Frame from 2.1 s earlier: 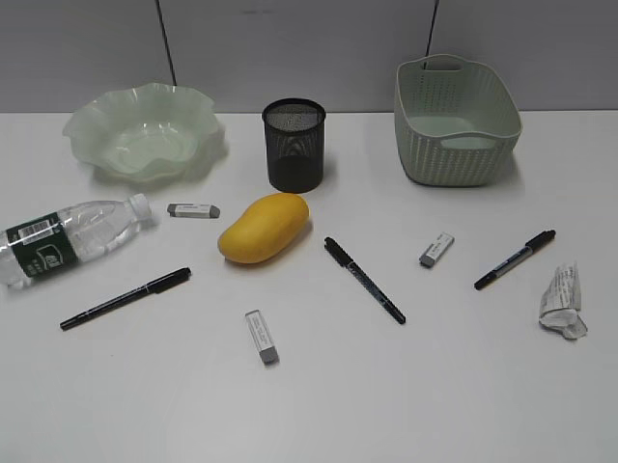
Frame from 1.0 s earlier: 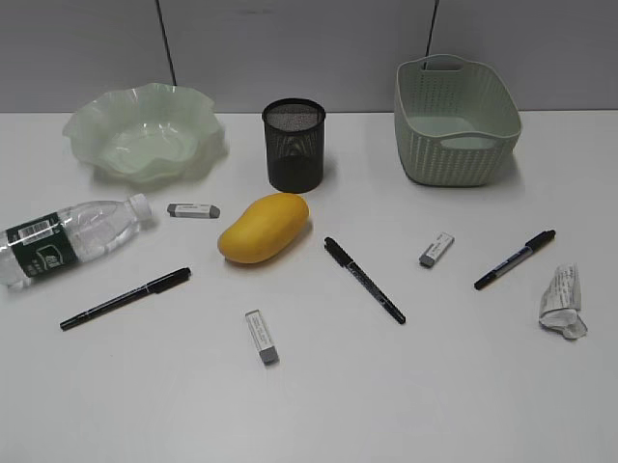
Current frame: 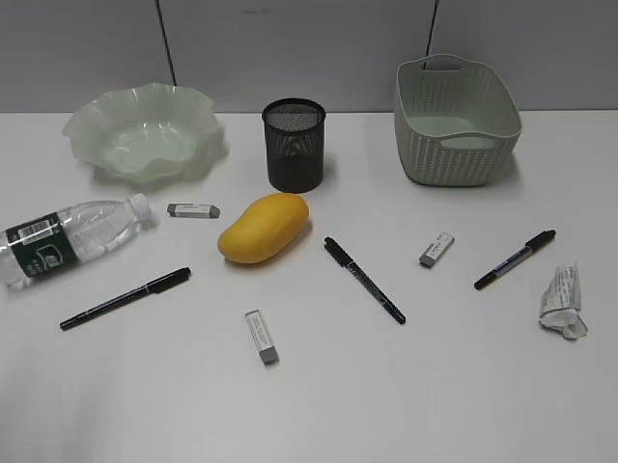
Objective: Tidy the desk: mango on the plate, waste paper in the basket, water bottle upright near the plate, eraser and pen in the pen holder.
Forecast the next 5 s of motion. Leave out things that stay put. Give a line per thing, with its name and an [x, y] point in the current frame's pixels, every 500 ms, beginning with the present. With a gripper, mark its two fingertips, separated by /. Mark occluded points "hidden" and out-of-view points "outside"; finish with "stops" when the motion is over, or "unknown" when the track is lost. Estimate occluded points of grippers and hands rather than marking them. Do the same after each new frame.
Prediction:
yellow mango: [264, 228] [264, 228] [264, 228] [264, 228] [264, 228] [264, 228] [260, 229] [214, 181] [161, 122] [136, 101] [148, 129]
robot's left gripper: outside outside/[4, 143] [143, 157]/[186, 173] [211, 204]/[254, 230] [224, 226]/[262, 254] [233, 227]/[270, 255] [237, 237]/[267, 259] [206, 206]/[239, 229] [90, 109]/[132, 120] [116, 120]/[154, 127] [124, 135]/[165, 143]

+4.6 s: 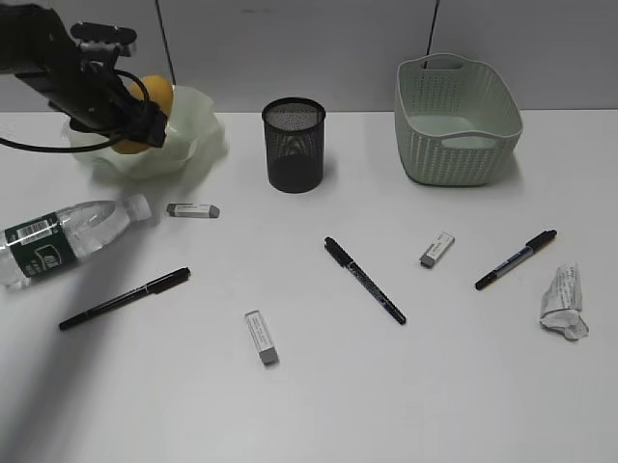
yellow mango: [141, 115] [151, 133] stops
crumpled white paper: [562, 303] [562, 303] [562, 303] [562, 303] [562, 303] [562, 303] [562, 303] [563, 303] [568, 304] [575, 302] [585, 244]
robot's left gripper: [122, 132]/[159, 139] [124, 134]/[165, 142] [92, 117]/[135, 125] [43, 124]/[92, 129] outside/[23, 189] outside outside stops
robot's right gripper: outside outside outside outside outside outside outside outside [565, 267]/outside [565, 290]/[581, 292] [573, 252]/[582, 253]

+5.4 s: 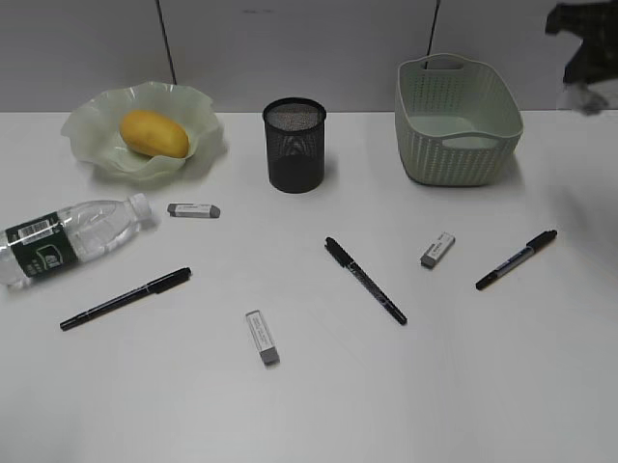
crumpled white paper: [582, 89] [509, 87] [460, 126] [441, 137] stops
robot's left gripper: outside outside outside outside outside outside outside outside outside outside outside/[45, 151]
robot's right gripper: [572, 83]/[580, 85] [498, 31]/[505, 33] [455, 89]/[490, 99] [461, 87]/[503, 93] [510, 45]/[558, 47] outside outside stops

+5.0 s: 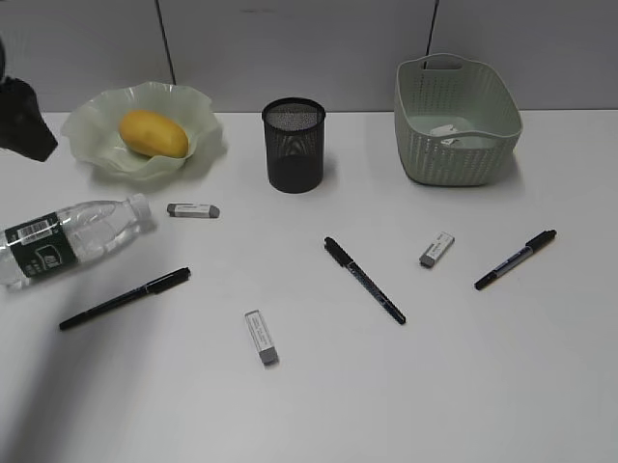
clear water bottle with green label: [70, 239] [70, 239] [70, 239] [66, 243] [67, 204] [44, 156] [24, 144] [23, 132] [53, 144] [69, 157] [70, 162]
robot's left gripper: outside/[38, 147] [62, 173]/[97, 203] [71, 215]/[93, 249] [65, 229]/[80, 255] [61, 198]/[88, 218] [34, 139]/[73, 147] outside/[47, 107] outside/[41, 103] [34, 137]/[78, 131] [54, 160]/[96, 157] [53, 162]/[99, 159]

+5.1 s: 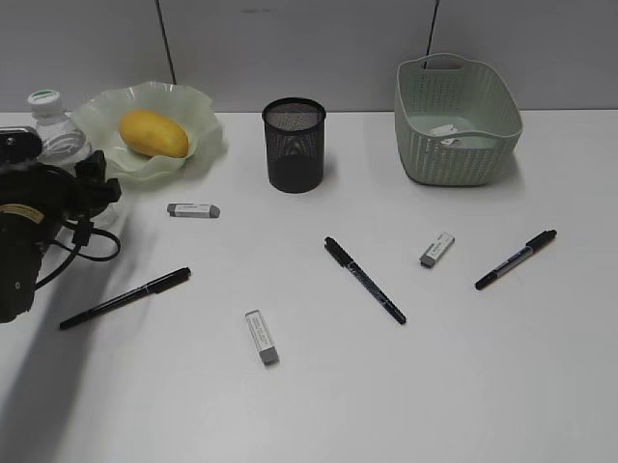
robot's left gripper: [52, 162]/[100, 159] [49, 172]/[103, 169] [23, 184]/[82, 183] [13, 177]/[70, 184] outside outside outside stops
robot's right gripper: outside outside outside outside outside outside outside outside outside [544, 190]/[593, 207] [526, 215]/[567, 233]

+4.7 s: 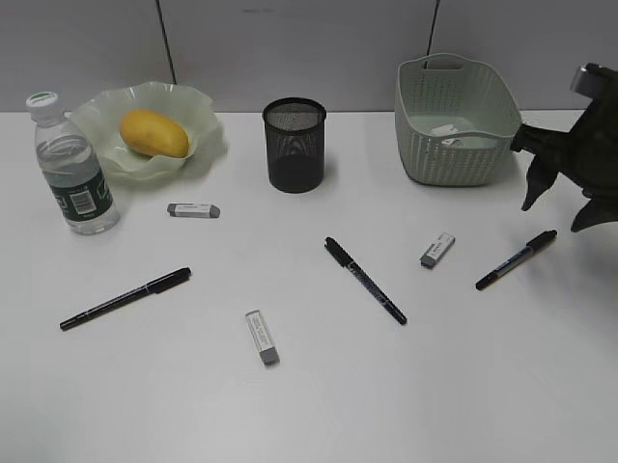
black marker pen: [516, 259] [516, 259] [516, 259] [523, 262] [535, 171] [444, 44] [355, 29] [306, 72] [288, 108] [287, 134] [287, 134]
robot's right gripper: [531, 202]/[576, 222] [532, 224]/[572, 243] [525, 233]/[557, 251] [535, 245]/[547, 251] [554, 180]/[567, 184] outside outside [282, 47]/[293, 45] [271, 62]/[304, 55] [323, 64]/[359, 55] [416, 110]/[454, 92]

